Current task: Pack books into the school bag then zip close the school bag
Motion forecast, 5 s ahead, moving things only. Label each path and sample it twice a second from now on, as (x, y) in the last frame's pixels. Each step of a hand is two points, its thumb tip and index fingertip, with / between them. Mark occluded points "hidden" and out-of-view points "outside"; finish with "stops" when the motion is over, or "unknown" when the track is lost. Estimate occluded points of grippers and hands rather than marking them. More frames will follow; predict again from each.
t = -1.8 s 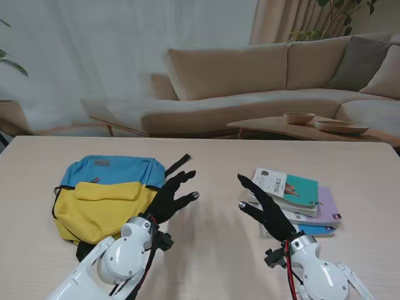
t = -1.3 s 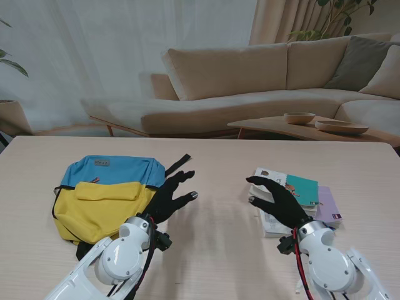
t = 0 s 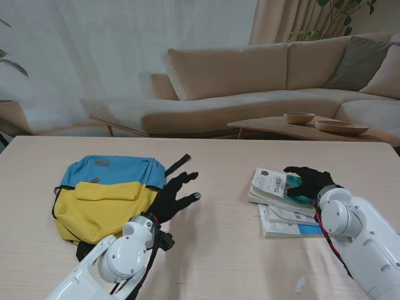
teal and white book: (285, 191) (285, 191) (285, 191) (285, 193) (283, 194) (282, 195) (281, 193) (272, 180) (238, 190) (212, 198) (205, 200)
left hand: (199, 196)/(198, 174) (200, 196)/(199, 174) (200, 196)/(199, 174) (201, 196)/(199, 174) (201, 197)/(199, 174) (200, 197)/(198, 174) (199, 196)/(197, 173) (195, 191)/(194, 169) (197, 200)/(195, 168) (196, 204)/(196, 173) (192, 201)/(192, 182)
right hand: (286, 192)/(284, 170) (288, 195)/(287, 169) (290, 196)/(290, 169) (295, 194)/(291, 169) (297, 192)/(289, 173) (296, 191)/(292, 176) (296, 187)/(292, 173) (292, 178)/(285, 161) (260, 185)/(251, 168) (234, 191)/(224, 174) (227, 193)/(217, 177)

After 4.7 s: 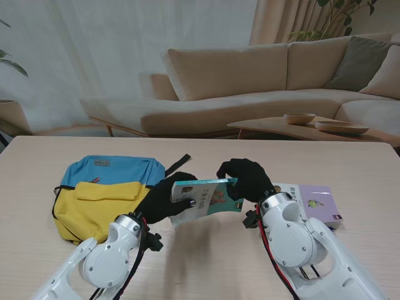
teal and white book: (208, 199) (204, 200) (196, 197) (189, 192) (192, 191) (198, 194) (200, 194) (206, 190) (213, 184) (224, 176) (226, 175)
left hand: (194, 202)/(196, 179) (191, 201)/(190, 184) (180, 197)/(178, 181) (172, 192)/(169, 176) (175, 193)/(170, 177) (179, 195)/(174, 179) (180, 193)/(175, 177) (177, 190)/(173, 170) (170, 189)/(168, 164) (146, 204)/(148, 176) (114, 227)/(121, 203)
right hand: (229, 193)/(219, 176) (225, 193)/(216, 178) (220, 189)/(211, 164) (224, 190)/(223, 158) (221, 192)/(222, 164) (219, 192)/(220, 171) (221, 191)/(224, 173) (227, 187)/(230, 171) (234, 180)/(237, 166) (244, 173)/(247, 161) (246, 172)/(249, 161)

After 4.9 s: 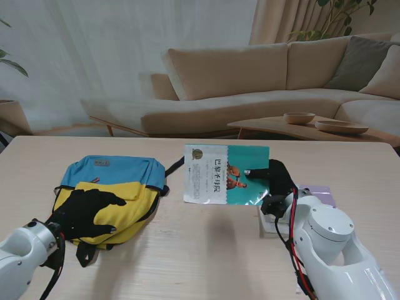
blue and yellow school bag: (110, 200) (110, 200) (110, 200) (110, 200) (110, 200) (113, 202) (122, 207) (133, 209) (139, 208) stops
teal and white book: (226, 174) (227, 176) (227, 177) (227, 177) (227, 178) (226, 180) (223, 188) (216, 206) (203, 224) (181, 224) (164, 215)
left hand: (115, 229)/(125, 203) (109, 219)/(101, 204) (105, 211)/(91, 203) (99, 210)/(86, 205) (89, 213)/(85, 205) (91, 206)/(94, 199) (100, 191)/(109, 188) (116, 182)/(127, 172) (126, 178)/(135, 168) (124, 184)/(133, 173) (125, 186)/(133, 175)
right hand: (246, 172)/(249, 161) (246, 173)/(249, 162) (246, 174)/(249, 163) (246, 174)/(249, 163) (246, 174)/(249, 163) (245, 176)/(248, 165) (242, 183)/(244, 171) (235, 197)/(237, 185) (222, 212)/(222, 198) (198, 212)/(198, 198) (179, 205)/(182, 193)

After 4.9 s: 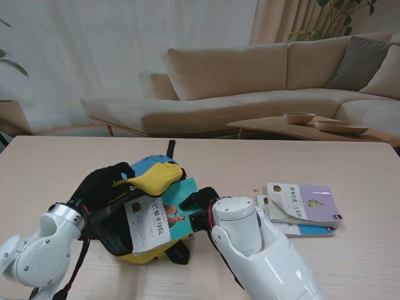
teal and white book: (166, 216) (154, 211) (145, 207) (138, 205) (136, 203) (133, 199) (133, 199) (134, 200) (136, 201) (138, 201) (139, 201)
left hand: (124, 186)/(133, 175) (126, 187)/(135, 176) (128, 187)/(138, 177) (131, 189)/(139, 179) (130, 190)/(139, 180) (131, 191)/(139, 181) (131, 191)/(140, 181) (130, 190)/(139, 179) (129, 187)/(138, 177) (130, 185)/(138, 174) (135, 184)/(141, 174)
right hand: (181, 206)/(184, 194) (169, 201)/(172, 189) (157, 199)/(160, 186) (146, 198)/(148, 185) (141, 196)/(143, 183) (138, 193)/(140, 181) (138, 193)/(140, 181) (140, 194)/(141, 180) (147, 196)/(147, 180) (159, 196)/(159, 179) (176, 189)/(179, 178)

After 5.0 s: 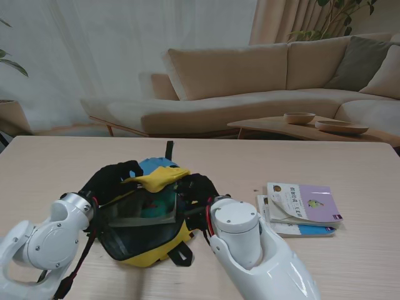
left hand: (135, 184)/(141, 174) (144, 197)/(150, 187) (141, 224)/(148, 215) (152, 232)/(155, 214) (159, 218)/(163, 197) (164, 209)/(167, 188) (166, 208)/(171, 187) (169, 210)/(174, 188) stops
right hand: (176, 189)/(179, 178) (198, 187)/(202, 175) (211, 178)/(215, 164) (218, 172)/(221, 157) (238, 173)/(237, 156) (269, 182)/(264, 163) (293, 189)/(288, 173) (301, 197)/(292, 178) (306, 202)/(292, 180) (307, 200)/(292, 180) (308, 201)/(294, 183)

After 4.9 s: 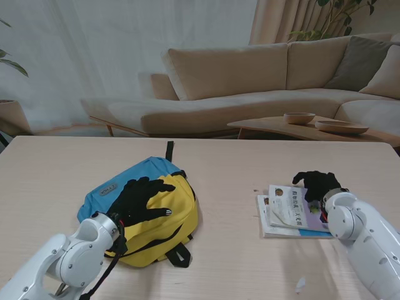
purple and white book: (304, 208) (304, 209) (304, 210) (304, 211) (304, 211) (305, 208) (303, 199) (292, 179) (263, 180) (230, 186) (205, 193)
left hand: (171, 212)/(174, 188) (169, 212)/(174, 188) (169, 212)/(173, 189) (168, 213)/(173, 189) (168, 214)/(173, 190) (168, 214)/(173, 189) (168, 214)/(174, 188) (172, 208)/(178, 183) (177, 202)/(182, 173) (183, 196)/(185, 162) (187, 194)/(187, 165)
right hand: (308, 200)/(294, 182) (309, 205)/(295, 185) (310, 207)/(295, 184) (312, 206)/(298, 185) (312, 204)/(302, 188) (313, 200)/(304, 185) (314, 189)/(306, 174) (305, 170)/(297, 155) (278, 171)/(269, 155) (246, 176)/(237, 160) (221, 183)/(211, 166)

